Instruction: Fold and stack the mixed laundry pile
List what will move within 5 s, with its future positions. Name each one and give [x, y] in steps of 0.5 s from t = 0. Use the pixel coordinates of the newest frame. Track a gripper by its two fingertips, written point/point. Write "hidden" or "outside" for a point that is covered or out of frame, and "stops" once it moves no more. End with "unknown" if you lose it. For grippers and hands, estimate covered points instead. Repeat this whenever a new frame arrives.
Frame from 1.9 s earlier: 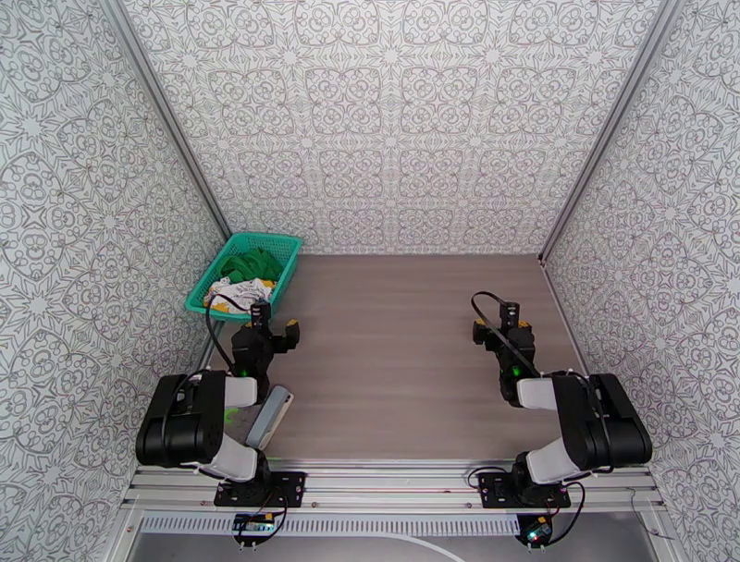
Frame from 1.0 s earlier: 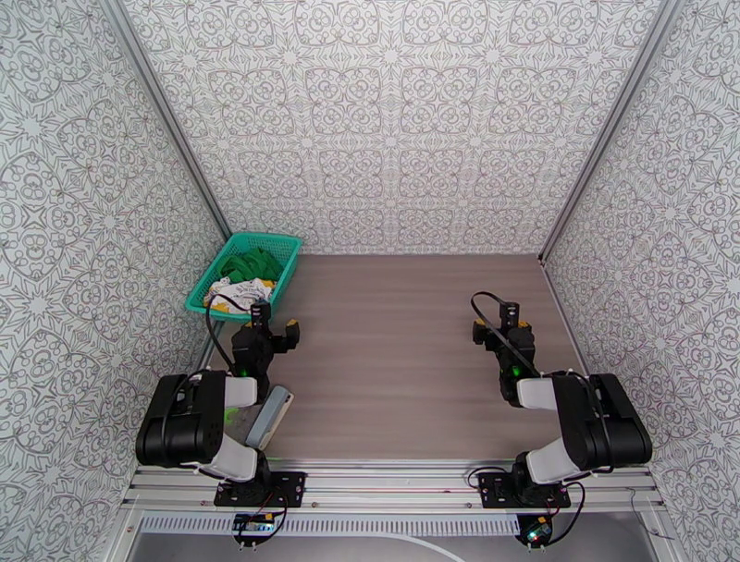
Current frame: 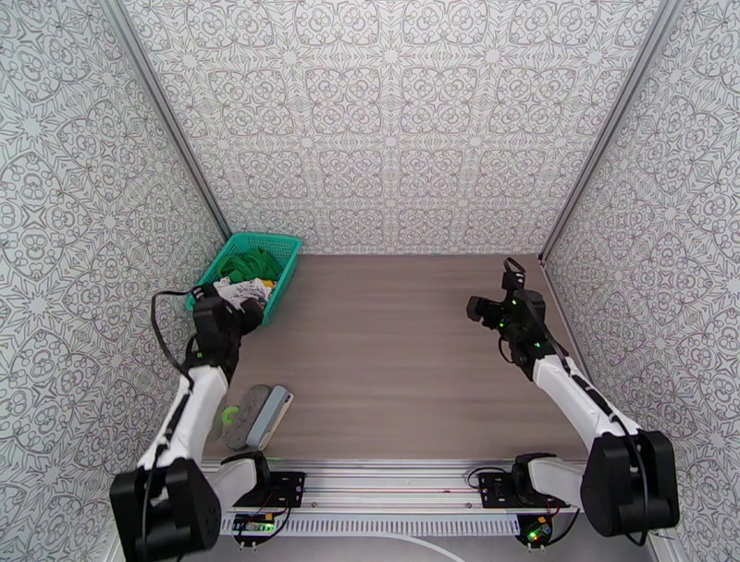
green t-shirt: [251, 266] [251, 266] [251, 266] [251, 266] [251, 266] [252, 265] [258, 245] [321, 263] [388, 334] [406, 369] [404, 368]
left gripper: [220, 308]/[257, 304] [229, 281]/[256, 276] [243, 289]/[269, 285] [238, 261]/[260, 258] [243, 267]/[259, 265] [253, 257]/[258, 257] [253, 208]/[258, 210] [295, 183]/[300, 186] [350, 261]/[357, 264] [350, 320]/[376, 323] [367, 367]/[384, 372]
right gripper: [472, 305]/[510, 310] [458, 311]/[495, 317] [455, 314]/[491, 320] [449, 310]/[483, 316] [441, 315]/[473, 320] [439, 316]/[472, 321] [440, 313]/[473, 319] [446, 307]/[481, 313] [454, 328]/[488, 334] [454, 352]/[486, 359] [441, 363]/[461, 371]

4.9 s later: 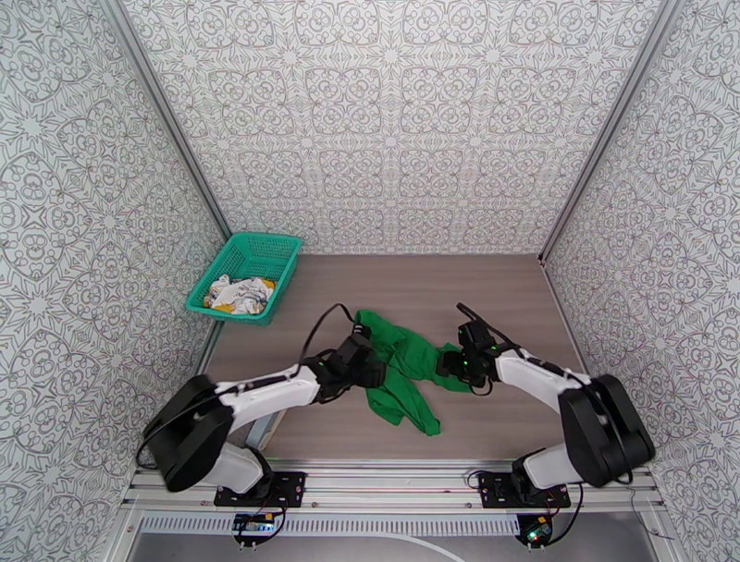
green t-shirt: [406, 369] [397, 363] [390, 357] [406, 328] [405, 345] [404, 361] [406, 361] [405, 360] [394, 337] [390, 323] [397, 343]
left gripper: [365, 370]/[384, 375] [371, 356]/[383, 360] [377, 343]/[382, 346] [355, 318]/[361, 321] [361, 337]/[375, 346] [368, 356]/[390, 370] [388, 377]/[399, 389] [369, 361]/[373, 364] [331, 320]/[336, 324] [300, 284]/[306, 289] [336, 311]/[341, 315]
right gripper: [441, 367]/[462, 375] [443, 351]/[455, 357] [445, 337]/[449, 340] [491, 297]/[494, 302] [476, 321]/[487, 326] [461, 345]/[481, 350] [427, 391]/[447, 399] [408, 383]/[416, 389] [454, 335]/[459, 340] [495, 300]/[498, 305] [475, 335]/[478, 340]

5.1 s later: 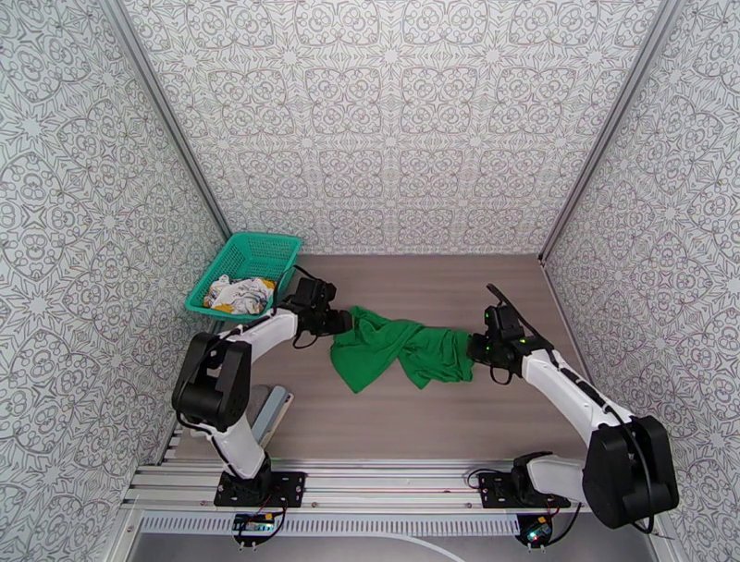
green t-shirt: [399, 348] [401, 348] [401, 348] [401, 348] [401, 348] [405, 344] [407, 342] [407, 323] [401, 333] [393, 356] [393, 356]
left gripper: [346, 319]/[350, 323] [337, 358]/[353, 367] [345, 367]/[361, 380] [364, 367]/[376, 380] [372, 371]/[377, 378] [371, 359]/[374, 364] [335, 311]/[340, 315] [279, 263]/[285, 268] [289, 273]/[300, 278] [326, 314]/[344, 318] [325, 366]/[341, 374]
right gripper: [468, 345]/[472, 349] [471, 350]/[484, 359] [467, 359]/[483, 369] [467, 361]/[482, 371] [456, 369]/[466, 377] [461, 355]/[465, 359] [480, 318]/[483, 322] [536, 285]/[539, 289] [522, 294]/[529, 299] [474, 323]/[486, 331] [477, 356]/[492, 366]

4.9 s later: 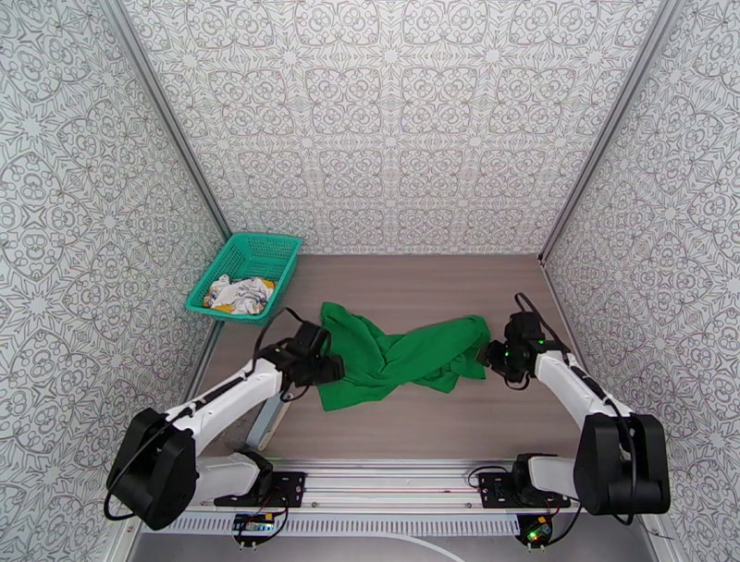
green t-shirt: [393, 356] [393, 355] [395, 350] [404, 329] [394, 319] [400, 326] [401, 336] [401, 340] [402, 340] [412, 333] [414, 332]
left gripper: [325, 364]/[342, 372] [328, 376]/[336, 381] [328, 360]/[333, 365] [309, 305]/[314, 310] [264, 266]/[270, 271] [286, 223]/[290, 228] [322, 254]/[331, 255] [327, 280]/[344, 281] [325, 304]/[343, 307] [337, 327]/[354, 330] [311, 340]/[329, 345]
right gripper: [478, 355]/[493, 365] [475, 361]/[485, 370] [478, 342]/[483, 347] [504, 291]/[507, 295] [570, 255]/[573, 259] [539, 233]/[542, 238] [494, 259]/[502, 265] [466, 298]/[480, 307] [459, 316]/[474, 330] [461, 299]/[475, 312] [471, 322]/[491, 338]

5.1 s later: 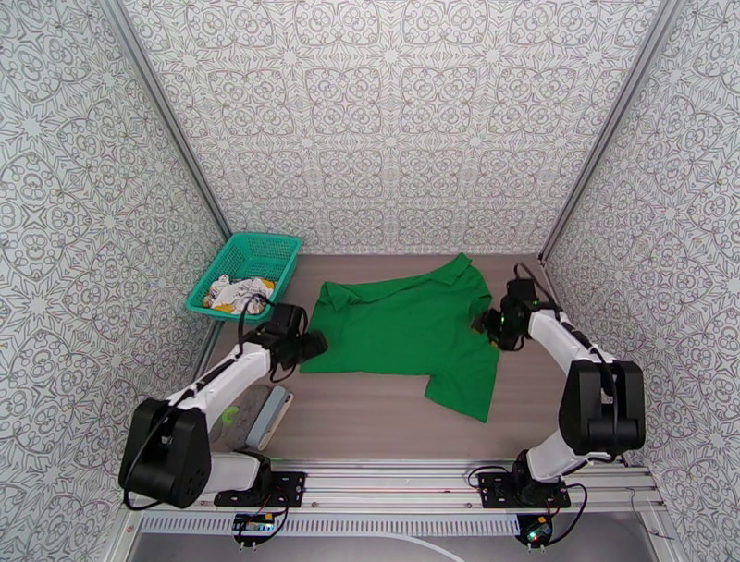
green t-shirt: [414, 332] [414, 332] [415, 332] [416, 332] [416, 324] [416, 312] [425, 301] [430, 320] [421, 225] [415, 273] [414, 330]
left gripper: [306, 341]/[325, 347] [310, 356]/[321, 363] [312, 354]/[321, 359] [315, 351]/[320, 355] [309, 329]/[314, 333] [299, 294]/[304, 299] [249, 220]/[254, 225] [282, 212]/[287, 216] [274, 180]/[279, 184] [299, 290]/[303, 294] [301, 344]/[317, 347]
right gripper: [473, 326]/[494, 342] [468, 358]/[488, 374] [474, 363]/[488, 374] [480, 367]/[488, 374] [493, 340]/[498, 344] [511, 291]/[514, 296] [594, 216]/[598, 220] [557, 207]/[561, 210] [555, 183]/[558, 186] [521, 289]/[525, 293] [503, 334]/[517, 344]

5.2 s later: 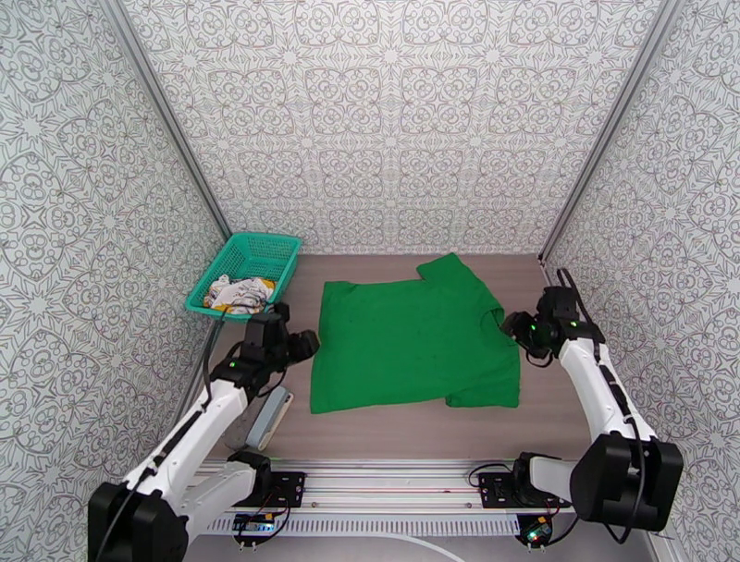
green t-shirt: [414, 340] [414, 340] [414, 340] [413, 340] [413, 339] [413, 339] [410, 331] [406, 318] stops
left gripper: [294, 340]/[317, 342] [331, 304]/[349, 306] [332, 286]/[346, 288] [319, 281]/[331, 282] [323, 289]/[335, 290] [327, 296]/[339, 299] [328, 290]/[342, 292] [328, 274]/[342, 277] [328, 294]/[346, 297] [341, 336]/[361, 340] [336, 335]/[356, 339]
right gripper: [503, 327]/[523, 340] [466, 301]/[483, 310] [459, 279]/[473, 287] [476, 276]/[489, 284] [474, 285]/[487, 293] [471, 293]/[485, 301] [467, 287]/[482, 295] [464, 274]/[479, 283] [474, 315]/[491, 329] [481, 371]/[493, 380] [479, 346]/[483, 352]

